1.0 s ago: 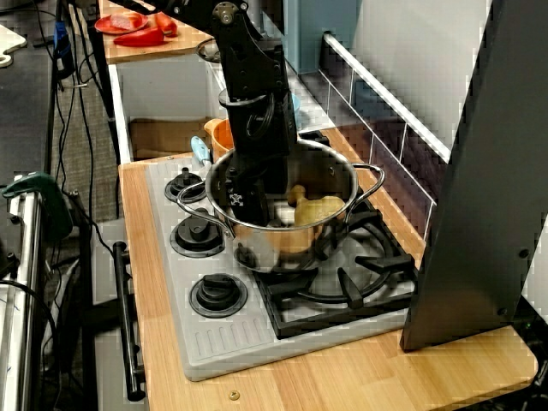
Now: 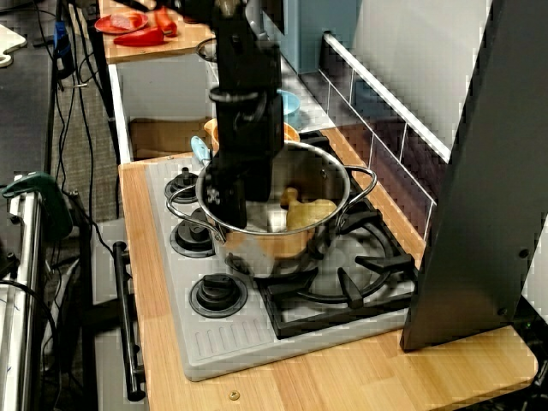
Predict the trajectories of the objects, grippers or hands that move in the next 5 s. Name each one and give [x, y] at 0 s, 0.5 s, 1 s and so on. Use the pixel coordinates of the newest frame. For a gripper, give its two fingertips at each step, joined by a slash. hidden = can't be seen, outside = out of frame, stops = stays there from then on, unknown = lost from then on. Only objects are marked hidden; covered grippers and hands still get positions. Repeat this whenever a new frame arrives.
black robot gripper: [232, 228]/[258, 199] [228, 181]/[256, 160] [206, 116]/[232, 98] [193, 111]/[210, 95] [201, 109]/[200, 92] [202, 106]/[202, 90] [194, 110]/[204, 92] [186, 117]/[209, 100] [183, 129]/[223, 120] [181, 121]/[223, 115] [179, 113]/[223, 111]

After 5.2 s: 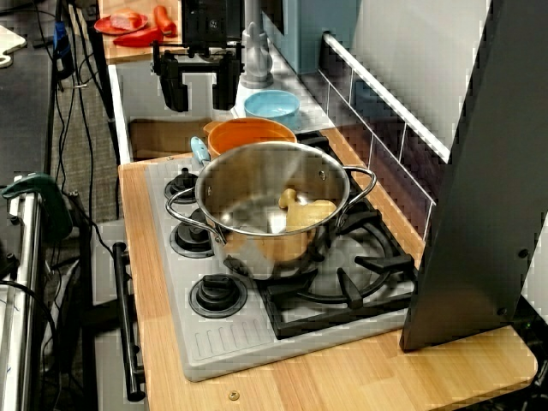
black robot gripper: [178, 110]/[223, 109] [176, 120]/[220, 115] [178, 128]/[219, 121] [180, 137]/[220, 128] [178, 146]/[219, 135] [172, 151]/[215, 142] [171, 155]/[212, 147] [176, 157]/[205, 151] [180, 157]/[200, 154] [178, 154]/[198, 151] [181, 125]/[201, 123]

